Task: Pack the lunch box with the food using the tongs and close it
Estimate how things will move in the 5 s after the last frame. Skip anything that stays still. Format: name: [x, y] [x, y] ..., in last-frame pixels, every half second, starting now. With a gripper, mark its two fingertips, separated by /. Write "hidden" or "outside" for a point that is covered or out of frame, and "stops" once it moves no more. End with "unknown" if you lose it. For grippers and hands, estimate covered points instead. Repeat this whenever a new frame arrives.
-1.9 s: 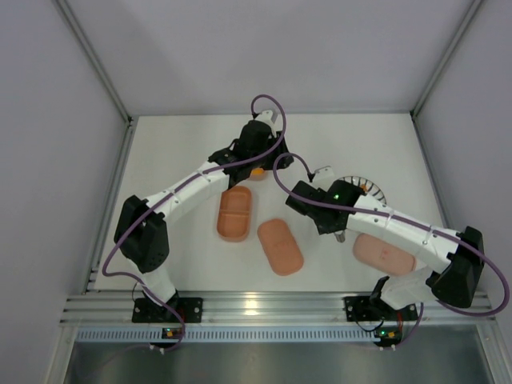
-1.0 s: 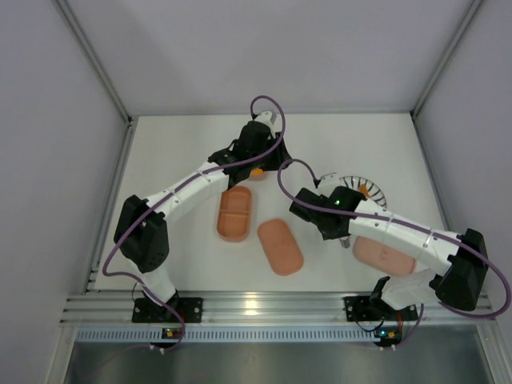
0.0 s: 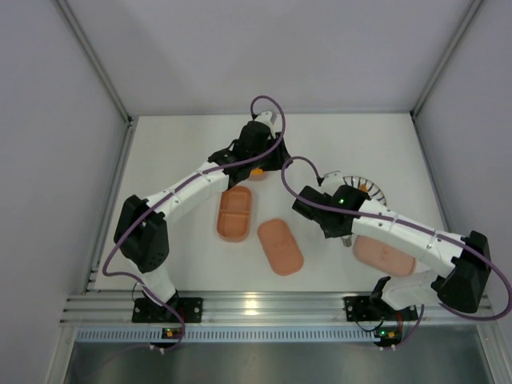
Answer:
metal tongs: [345, 220] [342, 218] [339, 215] [338, 214] [338, 214] [341, 206] [330, 199] [309, 193] [289, 198] [269, 205] [262, 211]
toy fried egg: hidden hidden hidden hidden hidden hidden hidden [273, 170] [258, 178] [239, 190] [233, 198]
robot's left gripper: [282, 161]/[291, 160] [282, 161]/[291, 160] [282, 160]/[290, 160] [281, 160]/[290, 159] [281, 160]/[290, 159] [275, 159]/[284, 158] [231, 137]/[245, 133] [187, 142]/[209, 134] [169, 151]/[194, 144] [169, 153]/[194, 147] [171, 154]/[196, 148]
robot's right gripper: [338, 228]/[352, 225] [338, 227]/[351, 224] [339, 223]/[350, 220] [340, 219]/[347, 217] [341, 218]/[347, 216] [341, 206]/[347, 205] [346, 203]/[352, 202] [319, 198]/[325, 197] [270, 211]/[274, 210] [260, 209]/[264, 208] [267, 217]/[271, 216]

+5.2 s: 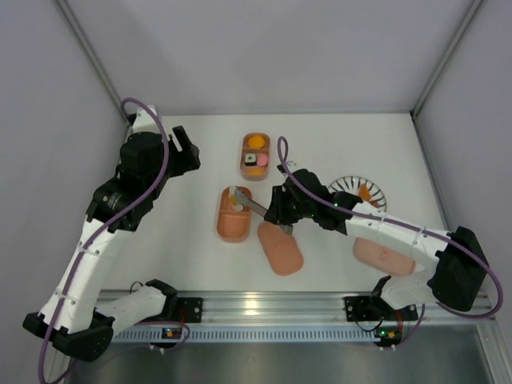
metal tongs: [263, 212] [261, 211] [266, 209] [272, 207] [279, 204] [304, 199] [362, 201] [365, 208] [364, 207] [365, 204] [367, 201]
robot's left gripper: [171, 155]/[196, 149] [172, 155]/[197, 149] [173, 155]/[197, 149] [176, 157]/[201, 151] [180, 164]/[204, 159] [186, 168]/[209, 163] [197, 175]/[219, 172] [200, 177]/[222, 174] stops
robot's right gripper: [266, 217]/[270, 216] [263, 218]/[267, 217] [266, 216]/[271, 216] [272, 213]/[281, 211] [275, 210]/[285, 208] [302, 198]/[313, 198] [361, 204]/[375, 208] [362, 216]/[376, 219] [361, 214]/[375, 217] [362, 211]/[374, 213] [362, 208]/[375, 210]

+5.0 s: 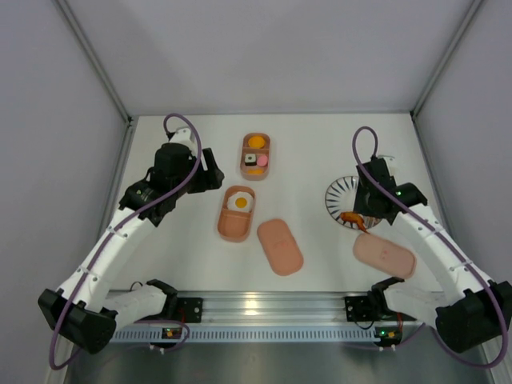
metal tongs: [367, 201] [366, 199] [365, 198] [365, 198] [365, 198] [365, 198] [362, 199] [345, 193] [300, 211] [266, 225] [258, 229]
orange toy fried chicken piece: hidden hidden hidden hidden hidden hidden [358, 186] [336, 177] [283, 195] [244, 211] [238, 219]
robot's left gripper: [201, 178]/[222, 175] [200, 178]/[222, 175] [201, 178]/[222, 175] [200, 179]/[222, 176] [200, 179]/[222, 176] [200, 179]/[222, 176] [200, 179]/[222, 176] [199, 179]/[220, 176] [194, 178]/[216, 175] [191, 177]/[213, 173] [189, 178]/[211, 174]
robot's right gripper: [362, 208]/[375, 210] [361, 208]/[374, 210] [360, 208]/[373, 210] [361, 209]/[372, 210] [361, 209]/[372, 210] [362, 210]/[370, 211] [360, 204]/[368, 205] [345, 199]/[352, 200] [296, 217]/[303, 216] [268, 231]/[274, 229] [261, 234]/[267, 232]

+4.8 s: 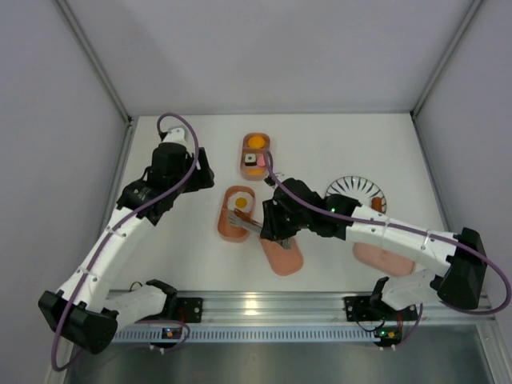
metal tongs: [259, 229] [256, 230] [262, 220] [318, 209] [360, 209] [371, 215] [370, 216] [365, 219] [364, 224] stops
orange toy fried chicken piece: [239, 218] [235, 221] [228, 229] stops
robot's right gripper: [262, 235]/[268, 232] [258, 236]/[265, 234] [256, 232]/[267, 228] [325, 199]/[338, 199] [364, 219]/[379, 222] [368, 222]/[381, 225] [369, 222]/[383, 225] [360, 220]/[373, 222] [363, 230]/[376, 231] stops

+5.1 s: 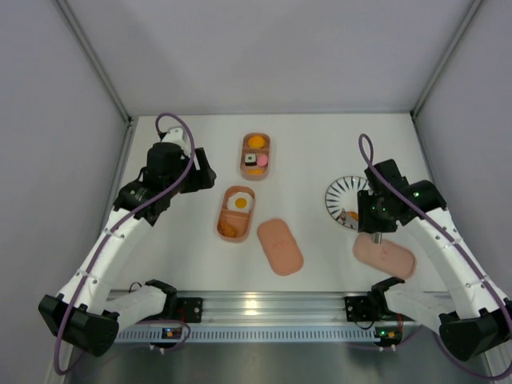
metal tongs: [362, 225] [360, 225] [359, 223] [354, 211] [352, 200] [359, 202] [360, 213] [360, 217] [360, 215] [363, 210] [366, 205]
orange toy shrimp: [354, 219] [353, 218] [352, 214] [349, 205] [345, 198] [344, 198] [344, 198] [344, 195] [345, 191] [348, 190] [352, 195]
robot's right gripper: [361, 229]/[374, 230] [361, 229]/[373, 230] [359, 227]/[372, 227] [349, 215]/[361, 216] [347, 206]/[360, 207] [355, 209]/[368, 210] [352, 221]/[365, 222] [353, 226]/[360, 226] [358, 220]/[364, 221] [362, 215]/[368, 216] [365, 208]/[371, 209]

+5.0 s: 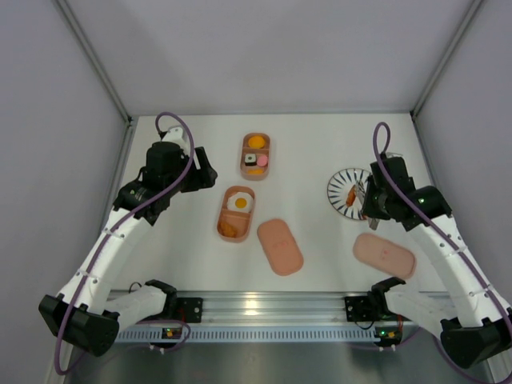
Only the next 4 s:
metal tongs: [366, 205] [366, 197] [358, 185] [335, 178] [295, 185] [274, 192] [269, 195] [266, 199] [264, 203]
orange toy shrimp: [352, 195] [351, 186] [337, 172] [302, 166] [258, 176] [238, 184] [234, 189] [233, 193] [232, 197]
robot's right gripper: [365, 208]/[371, 209] [367, 199]/[372, 200] [360, 188]/[366, 189] [336, 184]/[341, 185] [293, 187]/[298, 188] [277, 199]/[281, 200] [269, 202]/[273, 203] [268, 208]/[272, 209] [265, 210]/[269, 211]

